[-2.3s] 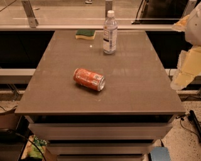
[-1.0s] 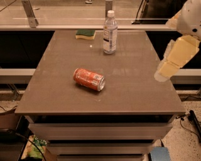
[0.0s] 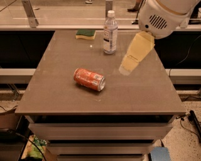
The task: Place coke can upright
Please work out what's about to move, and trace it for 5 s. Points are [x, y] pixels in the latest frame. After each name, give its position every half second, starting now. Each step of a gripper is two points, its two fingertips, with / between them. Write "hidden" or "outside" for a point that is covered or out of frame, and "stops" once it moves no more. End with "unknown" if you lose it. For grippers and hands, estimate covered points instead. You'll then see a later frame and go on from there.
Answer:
robot gripper: [124, 72]/[141, 24] [115, 73]/[132, 26] [106, 75]/[122, 29] [101, 74]/[115, 31] [96, 77]/[111, 36] [90, 82]/[104, 42] [82, 86]/[100, 48] [77, 89]/[100, 53] [75, 92]/[101, 58] [74, 94]/[99, 60] [73, 96]/[97, 62]

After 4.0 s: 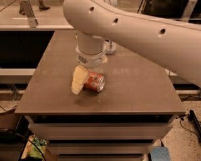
red coke can: [89, 80] [89, 80] [89, 80] [89, 81] [88, 81] [88, 81] [88, 81] [92, 80] [101, 76] [112, 70] [122, 63]
robot gripper: [75, 92]/[101, 58] [74, 94]/[99, 60] [73, 96]/[97, 62] [74, 97]/[95, 64] [78, 93]/[93, 68] [82, 90]/[92, 71] [83, 89]/[91, 72] [87, 87]/[95, 71] [95, 83]/[103, 67] [104, 76]/[113, 61] [113, 69]/[121, 55]

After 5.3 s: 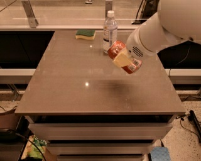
red coke can: [125, 57] [122, 50] [119, 49] [114, 51] [110, 53] [104, 54] [100, 54] [100, 54] [101, 56] [102, 58] [102, 59]
robot gripper: [116, 64]/[123, 49] [113, 56]/[119, 42] [110, 55]/[116, 41] [106, 57]/[112, 43] [102, 58]/[109, 45] [97, 60]/[105, 46] [94, 59]/[102, 46] [94, 59]/[101, 46] [95, 61]/[103, 49] [95, 62]/[103, 52] [95, 63]/[104, 53]

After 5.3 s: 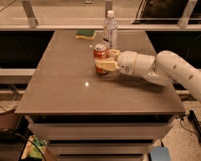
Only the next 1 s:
robot gripper: [95, 63]/[104, 53] [94, 66]/[105, 51] [93, 74]/[109, 47]

